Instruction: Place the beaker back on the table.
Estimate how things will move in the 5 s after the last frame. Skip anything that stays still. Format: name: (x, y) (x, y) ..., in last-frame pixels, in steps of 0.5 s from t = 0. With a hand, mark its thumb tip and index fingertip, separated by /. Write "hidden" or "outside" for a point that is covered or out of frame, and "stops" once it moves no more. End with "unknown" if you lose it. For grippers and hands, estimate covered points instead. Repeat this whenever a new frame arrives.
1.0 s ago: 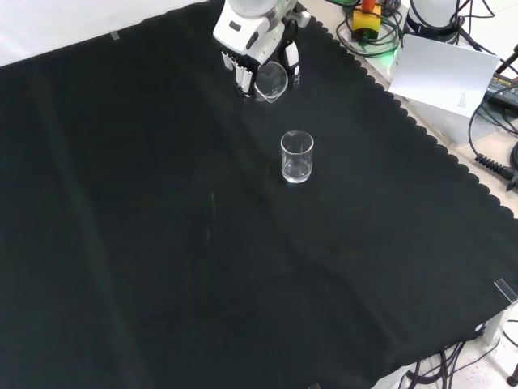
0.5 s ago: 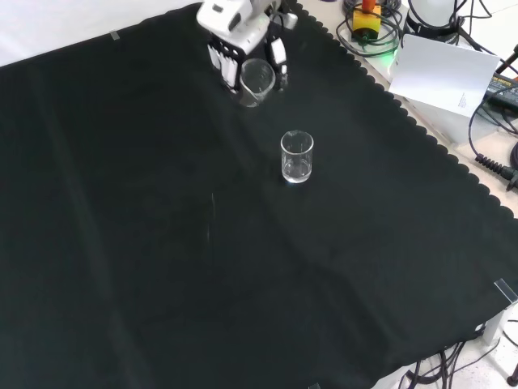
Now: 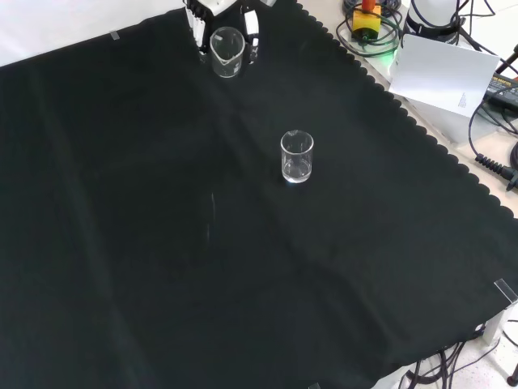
clear beaker with spout: (227, 53) (237, 101) (234, 123) (228, 138) (220, 145) (216, 151) (214, 153) (214, 154) (212, 155) stops
white five-fingered robot hand: (252, 62)/(205, 60) (262, 107)/(215, 109) (258, 127)/(211, 129) (253, 141)/(206, 143) (244, 149)/(199, 151) (240, 155)/(195, 156) (237, 157)/(193, 158) (236, 159)/(193, 159) (235, 158)/(191, 160) (231, 155)/(189, 160) (233, 152)/(185, 160)

